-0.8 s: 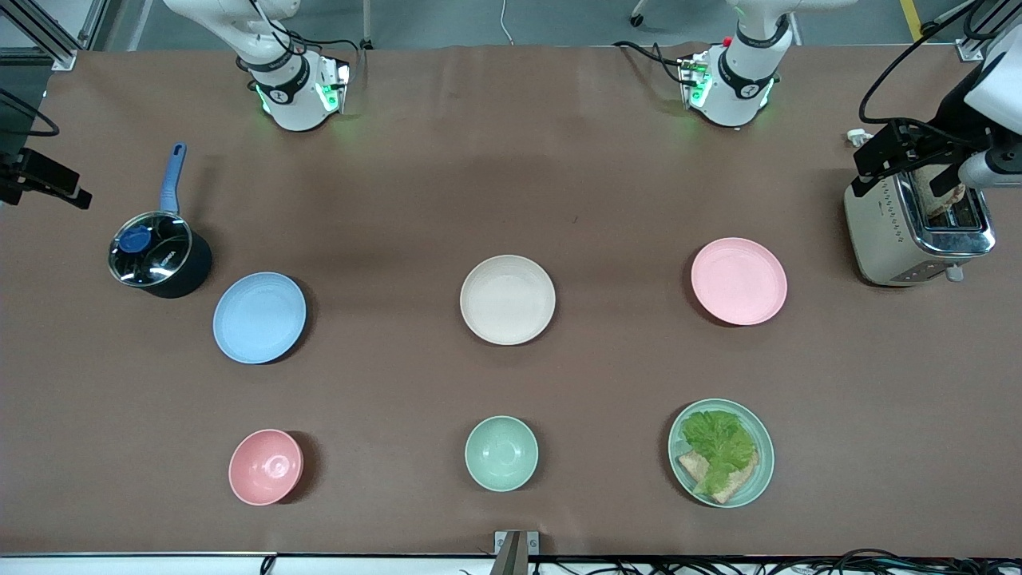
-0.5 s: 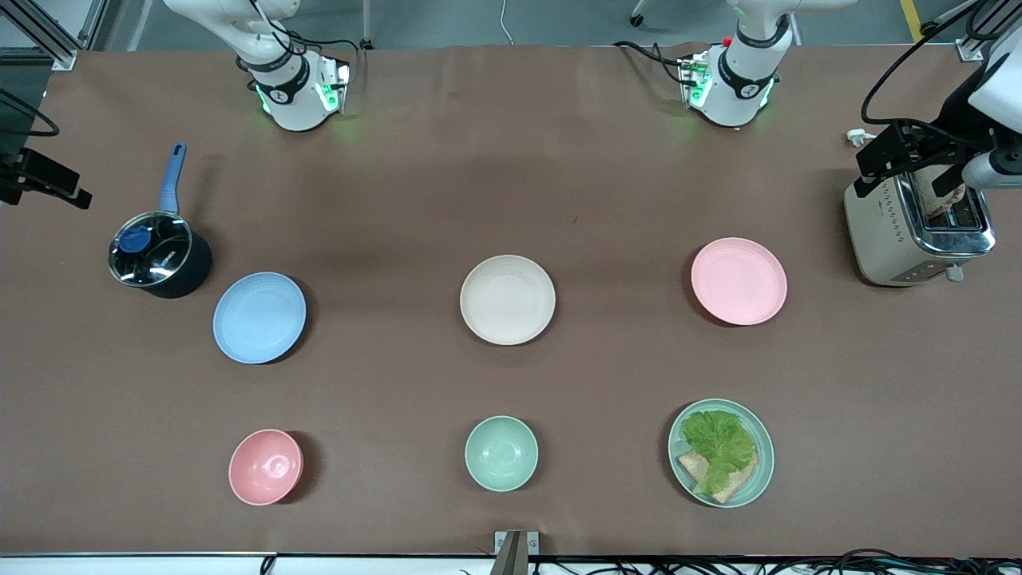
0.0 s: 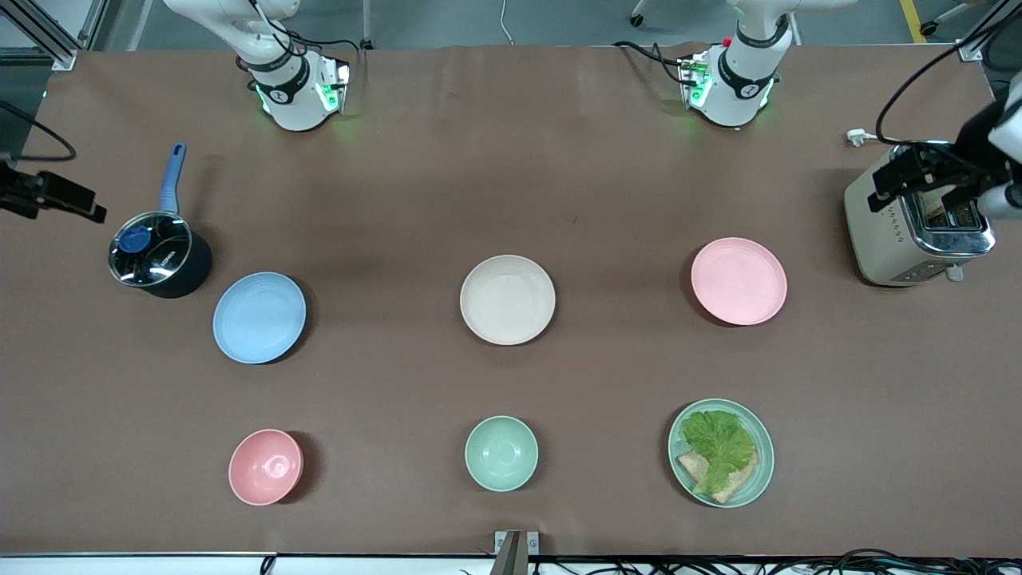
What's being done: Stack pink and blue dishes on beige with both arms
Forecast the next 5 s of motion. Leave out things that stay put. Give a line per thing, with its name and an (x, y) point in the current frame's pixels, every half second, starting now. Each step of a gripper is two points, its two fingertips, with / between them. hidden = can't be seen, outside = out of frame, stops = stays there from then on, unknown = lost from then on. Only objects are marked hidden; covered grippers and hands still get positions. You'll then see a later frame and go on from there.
pink plate: (739, 281) (739, 281) (739, 281) (739, 281) (738, 281) (731, 267) (632, 245) (542, 261) (509, 294) stops
blue plate: (259, 318) (259, 318) (259, 318) (259, 318) (259, 318) (261, 317) (236, 315) (240, 310) (312, 309) (362, 303) (450, 291)
robot's left gripper: (873, 207)/(941, 207) (850, 255)/(902, 260) (800, 281)/(839, 293) (767, 287)/(796, 303) (772, 292)/(779, 297) (782, 286)/(784, 287) (684, 249)/(686, 250) (579, 265)/(581, 265) (550, 294)/(552, 294) (539, 295)/(560, 298) (607, 295)/(656, 297)
robot's right gripper: (41, 213)/(102, 217) (114, 278)/(160, 284) (170, 299)/(201, 301) (205, 304)/(229, 305) (215, 308)/(232, 308) (224, 309)/(231, 309) (202, 310)/(203, 310) (196, 300)/(197, 300) (264, 295)/(266, 295) (314, 288)/(316, 289) (405, 281)/(407, 282)

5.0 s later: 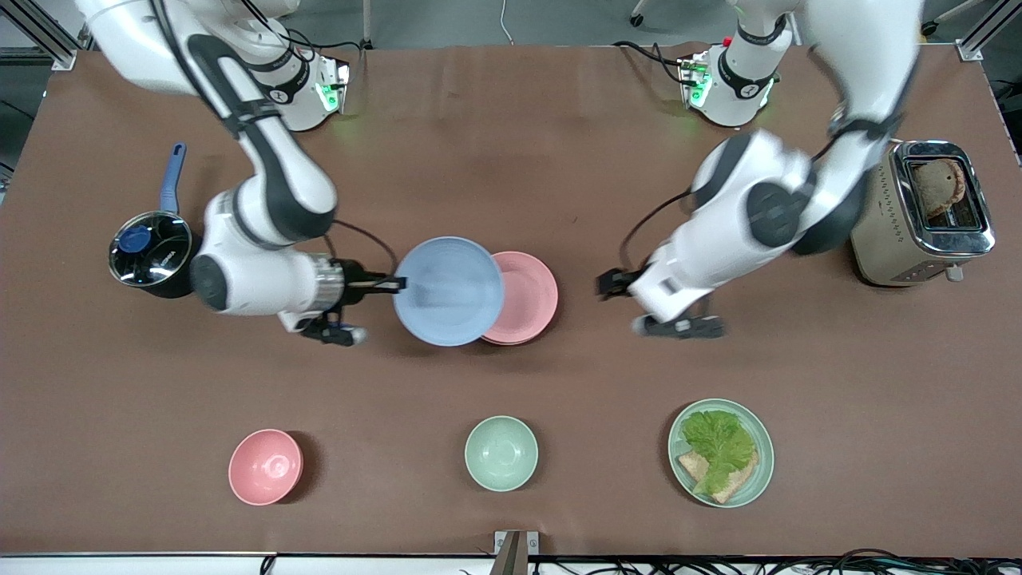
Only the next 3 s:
blue plate: (449, 291) (482, 292) (511, 292) stops
robot's left gripper: (604, 295)/(652, 298) (765, 254)/(825, 258) (856, 185)/(926, 189) (876, 193)/(946, 195) stops
robot's right gripper: (403, 282)/(405, 282) (465, 280)/(467, 281) (468, 281)/(470, 281) (458, 280)/(476, 282) (378, 289)/(419, 289) (168, 255)/(221, 266) (45, 217)/(104, 231)

